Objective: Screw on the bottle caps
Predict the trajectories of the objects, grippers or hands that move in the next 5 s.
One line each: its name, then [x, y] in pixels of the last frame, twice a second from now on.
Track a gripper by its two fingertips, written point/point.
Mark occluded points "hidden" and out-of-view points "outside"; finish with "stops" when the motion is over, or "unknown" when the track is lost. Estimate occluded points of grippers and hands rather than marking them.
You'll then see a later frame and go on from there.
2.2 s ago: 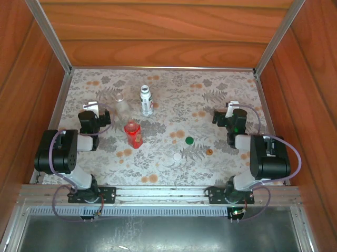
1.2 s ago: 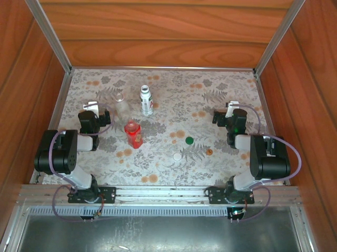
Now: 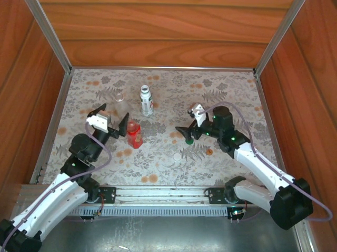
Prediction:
red-labelled bottle: [134, 134] [134, 134] [134, 134] [141, 132] [155, 129] [164, 132] [165, 134] stops
robot's left gripper: [107, 104]/[128, 113] [125, 117]/[141, 131] [130, 125]/[142, 136] [134, 126]/[142, 133] [157, 117]/[162, 125] [166, 125]/[168, 134] [164, 124]/[167, 139] [168, 124]/[170, 138] [169, 125]/[170, 137] stops
robot's right gripper: [176, 128]/[188, 113] [170, 135]/[180, 119] [169, 136]/[179, 120] [170, 135]/[180, 120] [179, 128]/[194, 116] [183, 129]/[199, 118] [182, 130]/[198, 119] [182, 131]/[197, 120] [182, 131]/[197, 120] [189, 124]/[207, 118] [201, 142]/[218, 144]

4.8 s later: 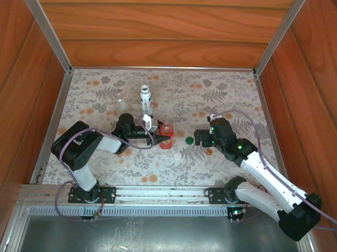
robot's right gripper: [195, 133]/[214, 132] [207, 149]/[218, 151] [207, 150]/[214, 151] [207, 150]/[212, 151] [198, 141]/[204, 141] [186, 127]/[192, 126] [172, 117]/[178, 114] [164, 124]/[169, 121] stops

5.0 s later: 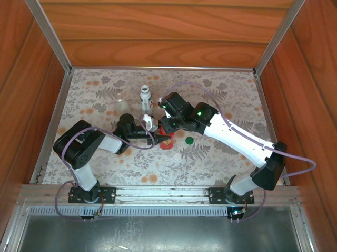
robot's right gripper: [164, 124]/[169, 121] [161, 127]/[173, 121] [169, 120]/[176, 119] [168, 123]/[172, 122] [167, 122]/[170, 121] [170, 127]/[171, 127] [169, 122]/[173, 122] [171, 125]/[171, 125] [167, 121]/[171, 120] [171, 131]/[172, 131] [167, 123]/[170, 123]

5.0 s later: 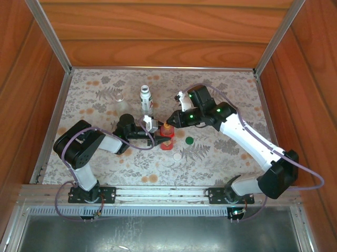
red-labelled bottle: [167, 137] [167, 137] [166, 139] [165, 141] [164, 140] [162, 128] [162, 126] [163, 137] [162, 137] [160, 130] [162, 132]
orange bottle cap: [167, 124] [167, 125] [166, 126] [164, 127] [163, 126] [162, 113] [162, 113] [162, 125] [161, 124] [159, 117] [159, 119]
robot's left gripper: [170, 128]/[171, 139] [171, 129]/[171, 139] [171, 132]/[169, 143] [170, 134]/[167, 145] [169, 133]/[167, 144] [164, 118]/[168, 128] [163, 116]/[167, 127] [167, 128]/[166, 140] [166, 129]/[166, 141] [162, 119]/[165, 130] [164, 122]/[166, 134]
robot's right gripper: [167, 123]/[169, 123] [170, 130]/[171, 129] [170, 137]/[174, 123] [164, 135]/[164, 124] [161, 132]/[162, 126] [160, 116]/[164, 112] [163, 121]/[171, 111] [159, 129]/[162, 118] [158, 128]/[160, 123] [156, 114]/[161, 111] [155, 120]/[163, 110]

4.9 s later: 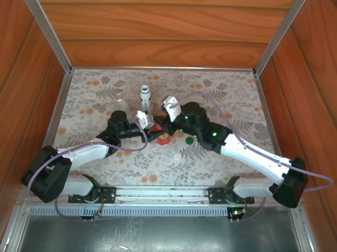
red-labelled bottle: [162, 130] [163, 138] [164, 143] [163, 139] [161, 129] [162, 135] [164, 142] [164, 144] [164, 143] [164, 140] [164, 136]
orange bottle cap: [159, 118] [160, 125] [160, 130] [161, 125] [161, 114] [162, 121] [164, 128] [164, 130] [163, 129] [164, 125] [164, 122]
robot's left gripper: [163, 120]/[166, 131] [166, 130]/[166, 142] [167, 133]/[165, 145] [166, 129]/[166, 141] [163, 117]/[167, 127] [165, 122]/[168, 133] [168, 132]/[167, 144] [168, 134]/[166, 145] [168, 134]/[166, 145] [168, 134]/[166, 145] [167, 125]/[168, 136]
robot's right gripper: [154, 117]/[161, 110] [158, 129]/[161, 116] [156, 133]/[157, 126] [157, 127]/[159, 122] [160, 112]/[165, 109] [161, 121]/[170, 109] [160, 132]/[163, 119] [161, 129]/[162, 124] [159, 132]/[161, 123] [159, 133]/[161, 126] [161, 124]/[163, 119]

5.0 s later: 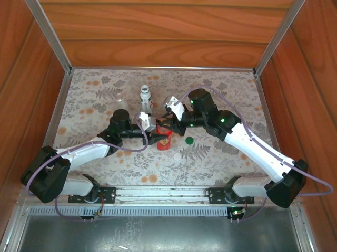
red-labelled bottle: [164, 136] [162, 121] [163, 132] [163, 139] [163, 138] [162, 131] [160, 129] [160, 136] [162, 139] [164, 128] [166, 122]
orange bottle cap: [164, 122] [165, 107] [164, 119] [164, 124] [164, 123] [162, 115] [160, 114] [160, 120] [162, 122] [164, 111] [167, 105]
robot's left gripper: [166, 125]/[168, 136] [165, 109]/[170, 118] [166, 122]/[167, 133] [168, 133]/[166, 144] [168, 132]/[166, 143] [159, 113]/[164, 122] [158, 112]/[163, 121] [164, 127]/[163, 139] [166, 133]/[163, 144] [167, 118]/[169, 128] [166, 108]/[172, 117]
robot's right gripper: [161, 123]/[163, 118] [164, 104]/[169, 103] [167, 114]/[174, 104] [162, 130]/[164, 121] [162, 130]/[162, 125] [158, 108]/[162, 105] [156, 110]/[164, 105] [158, 130]/[160, 119] [157, 129]/[158, 124] [160, 115]/[163, 110] [164, 102]/[172, 99]

